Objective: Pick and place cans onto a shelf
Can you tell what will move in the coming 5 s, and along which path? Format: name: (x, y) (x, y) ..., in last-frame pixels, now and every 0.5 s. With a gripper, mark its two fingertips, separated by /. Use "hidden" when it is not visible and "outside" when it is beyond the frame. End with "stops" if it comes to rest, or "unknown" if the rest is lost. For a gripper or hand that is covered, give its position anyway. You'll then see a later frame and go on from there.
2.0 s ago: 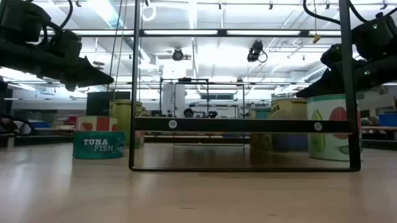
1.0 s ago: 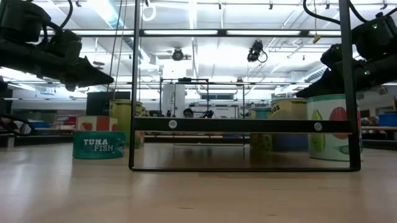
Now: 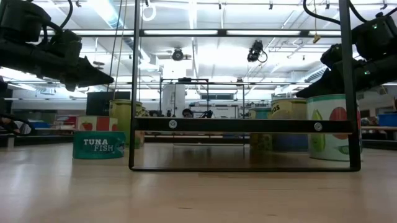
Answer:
robot's left gripper: (112, 81)/(112, 80) (113, 76)/(113, 75) (113, 46)/(113, 45) (116, 49)/(117, 45) (117, 47)/(117, 39) (117, 52)/(118, 43) (117, 53)/(118, 42) (118, 49)/(117, 39) (114, 51)/(117, 44) (115, 52)/(117, 45) (118, 52)/(118, 43)
robot's right gripper: (296, 96)/(295, 102) (295, 93)/(294, 99) (289, 67)/(290, 79) (290, 60)/(289, 75) (278, 76)/(282, 85) (269, 87)/(273, 93) (270, 99)/(271, 99) (268, 105)/(269, 104) (258, 101)/(260, 101) (255, 109)/(256, 107) (255, 120)/(257, 117)

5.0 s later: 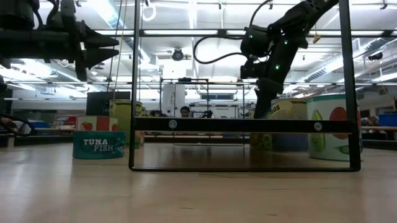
yellow and teal can: (262, 127) (263, 127) (260, 105) (250, 94) (238, 101) (238, 103) (237, 106) stops
robot's right gripper: (255, 120)/(257, 117) (260, 124)/(260, 122) (265, 107)/(264, 105) (239, 74)/(237, 78) (236, 97)/(234, 98) (235, 98)/(233, 100) (233, 97)/(232, 99) (234, 98)/(231, 94) (234, 97)/(230, 92) (227, 88)/(225, 82) (233, 82)/(232, 74)

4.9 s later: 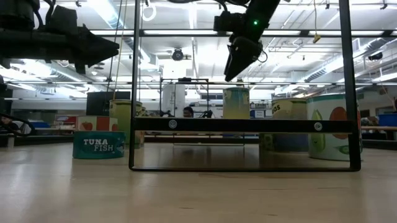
yellow and green can: (126, 125) (126, 125) (126, 125) (126, 125) (126, 125) (126, 125) (126, 125) (129, 125) (134, 125) stops
robot's left gripper: (118, 52)/(119, 46) (117, 48)/(118, 42) (118, 50)/(118, 45) (121, 67)/(123, 63) (124, 92)/(130, 90) (109, 99)/(108, 99) (122, 98)/(103, 102) (131, 104)/(111, 108) (130, 98)/(116, 99) (114, 116)/(101, 120) (130, 122)/(120, 126)
robot's right gripper: (228, 81)/(227, 74) (246, 79)/(248, 69) (252, 101)/(260, 89) (249, 97)/(256, 87) (248, 94)/(254, 83) (248, 93)/(254, 81) (243, 89)/(249, 79) (240, 86)/(247, 77) (239, 85)/(245, 76) (235, 82)/(242, 74) (235, 82)/(242, 73)

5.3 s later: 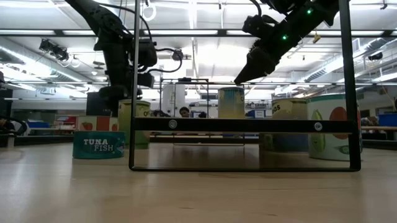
yellow and purple can: hidden hidden hidden (161, 78) (195, 96) (195, 106) (195, 106) (195, 106) (200, 106) (204, 106) (204, 106)
robot's left gripper: (136, 122)/(127, 126) (142, 121)/(134, 124) (148, 102)/(144, 104) (164, 78)/(162, 74) (194, 95)/(195, 93) (193, 108)/(197, 106) (190, 111)/(198, 108) (190, 102)/(196, 102) (188, 94)/(189, 99) (190, 89)/(191, 97) (174, 82)/(171, 77)
robot's right gripper: (236, 82)/(242, 73) (235, 82)/(241, 73) (237, 77)/(243, 69) (245, 67)/(250, 62) (252, 74)/(257, 69) (255, 77)/(260, 72) (252, 74)/(257, 70) (251, 75)/(257, 71) (245, 92)/(252, 85) (243, 96)/(251, 89) (249, 83)/(252, 81)

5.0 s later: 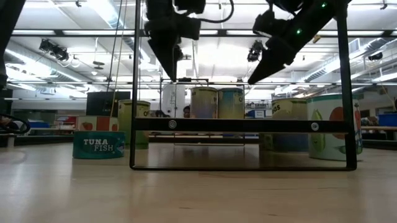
yellow and green can: (134, 125) (134, 125) (135, 125) (140, 125) (144, 125) (147, 117) (167, 91) (188, 90) (187, 98) (189, 100) (192, 101)
robot's left gripper: (174, 82)/(171, 77) (149, 89)/(142, 83) (114, 110)/(105, 111) (135, 114)/(131, 113) (142, 116)/(143, 116) (148, 117)/(149, 115) (173, 81)/(172, 74) (193, 90)/(189, 82) (195, 94)/(184, 92) (198, 89)/(181, 95) (207, 85)/(191, 93)
robot's right gripper: (249, 83)/(252, 81) (254, 80)/(257, 74) (252, 79)/(256, 73) (252, 78)/(255, 73) (250, 76)/(254, 72) (251, 77)/(254, 71) (259, 68)/(262, 65) (256, 65)/(260, 63) stops

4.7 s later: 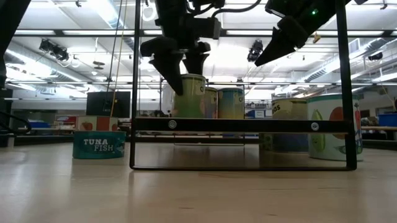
yellow and green can: (189, 100) (193, 101) (195, 102) stops
yellow and blue can: (290, 125) (290, 125) (290, 125) (290, 125) (290, 125) (290, 125) (291, 125) (267, 114) (243, 103) (234, 101) (234, 102)
robot's left gripper: (199, 88)/(181, 95) (212, 83)/(194, 92) (214, 81)/(196, 91) (188, 63)/(180, 58) (165, 61)/(163, 57) (159, 59)/(160, 54) (157, 68)/(158, 63) (154, 74)/(157, 66) stops
robot's right gripper: (256, 65)/(259, 63) (256, 64)/(259, 63) (256, 64)/(259, 63) (262, 63)/(261, 65) (278, 89)/(273, 91) (280, 103)/(272, 104) (287, 120)/(281, 117) (250, 71)/(253, 78) (227, 85)/(235, 91) (222, 96)/(230, 99) (218, 87)/(226, 91)

